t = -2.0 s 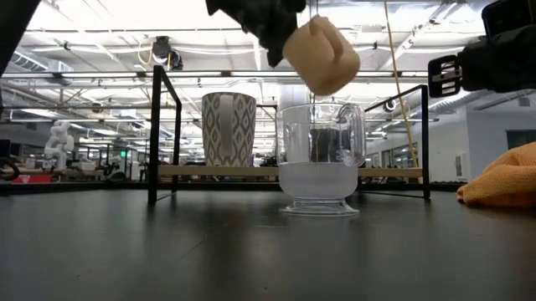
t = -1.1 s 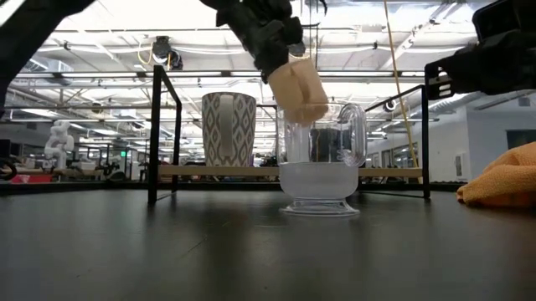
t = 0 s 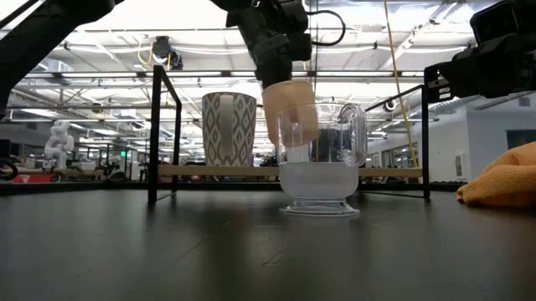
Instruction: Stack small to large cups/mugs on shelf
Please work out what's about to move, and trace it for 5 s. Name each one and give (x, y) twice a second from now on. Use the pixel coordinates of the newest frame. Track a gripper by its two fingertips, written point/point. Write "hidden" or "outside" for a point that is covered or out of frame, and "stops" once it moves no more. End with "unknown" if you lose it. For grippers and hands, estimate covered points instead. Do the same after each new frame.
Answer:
peach mug: (291, 114) (296, 120) (297, 136) (300, 136) stops
left gripper: (283, 104)/(280, 105) (287, 110)/(284, 111) (286, 125)/(283, 126) (287, 125)/(284, 127) (285, 126)/(282, 127) (286, 126)/(283, 128) (289, 125)/(283, 127) (290, 122)/(282, 125) (284, 86)/(278, 85) (263, 59)/(259, 59) (241, 40)/(238, 43)

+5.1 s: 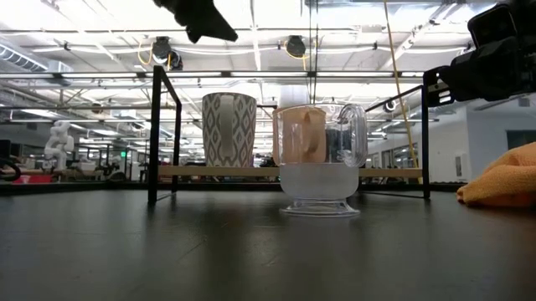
left gripper: (237, 38)/(234, 41) (192, 45)/(189, 49) (166, 59)/(162, 64) (156, 45)/(153, 50) (148, 14)/(147, 20) (146, 2)/(144, 3) (136, 0)/(135, 0) (137, 0)/(135, 1) (138, 11)/(137, 15) (136, 32)/(136, 38) (132, 42)/(132, 48)
right gripper: (438, 70)/(441, 77) (438, 70)/(441, 77) (438, 70)/(441, 76) (437, 64)/(440, 71) (435, 59)/(439, 66) (435, 56)/(439, 63) (435, 52)/(439, 59) stops

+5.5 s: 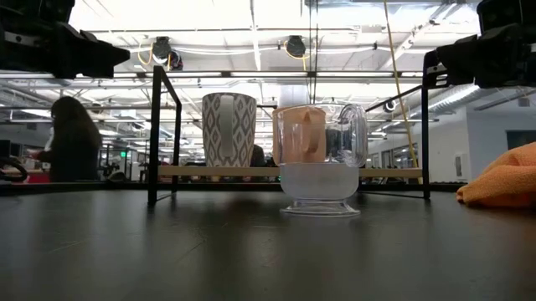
left gripper: (129, 52)/(129, 59) (128, 52)/(128, 59) (128, 51)/(128, 58) (129, 51)/(129, 57) (129, 50)/(129, 57) (129, 48)/(129, 55) (130, 26)/(130, 33) (130, 18)/(131, 26) stops
right gripper: (435, 49)/(439, 57) (433, 57)/(436, 64) (434, 54)/(437, 61) (439, 40)/(442, 48) (431, 21)/(431, 33) (390, 18)/(388, 28) (356, 15)/(350, 35) (330, 59)/(328, 48) (316, 84)/(312, 70) (305, 103)/(297, 86) (299, 104)/(293, 87)

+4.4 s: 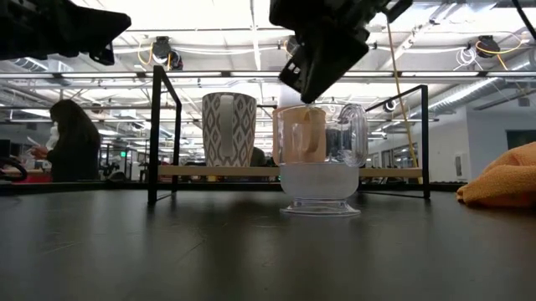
clear footed glass mug: (321, 158) (321, 158) (321, 158) (321, 158) (321, 158) (332, 153) (359, 135) (387, 108) (414, 81) (410, 90) (404, 91)
right gripper: (306, 104)/(298, 87) (300, 104)/(294, 87) (296, 112)/(292, 95) (296, 129)/(293, 113) (299, 141)/(296, 128) (302, 140)/(300, 134) (320, 127)/(319, 122) (355, 100)/(353, 97) (390, 74)/(387, 72) (388, 82)/(386, 80) (384, 81)/(384, 79)

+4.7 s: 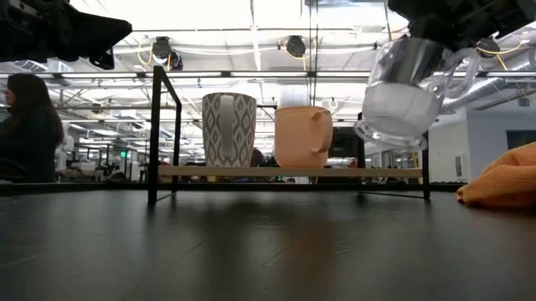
clear footed glass mug: (409, 94) (400, 88) (384, 96) (375, 108) (367, 122) (360, 135) (352, 142) stops
right gripper: (388, 85)/(385, 84) (382, 78)/(383, 75) (367, 85)/(369, 82) (358, 98)/(360, 95) (350, 113)/(352, 109) (343, 126)/(346, 123) (336, 132)/(338, 130) stops

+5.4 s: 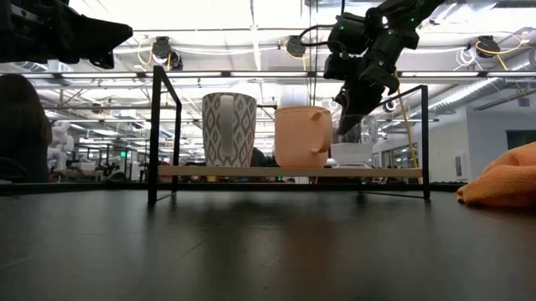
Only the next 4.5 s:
right gripper: (338, 135)/(341, 132) (335, 134)/(345, 132) (341, 89)/(352, 84) (375, 40)/(386, 40) (405, 41)/(410, 43) (434, 42)/(434, 46) (458, 47)/(453, 56) (470, 27)/(470, 42) (474, 15)/(477, 33) (484, 27)/(485, 43)

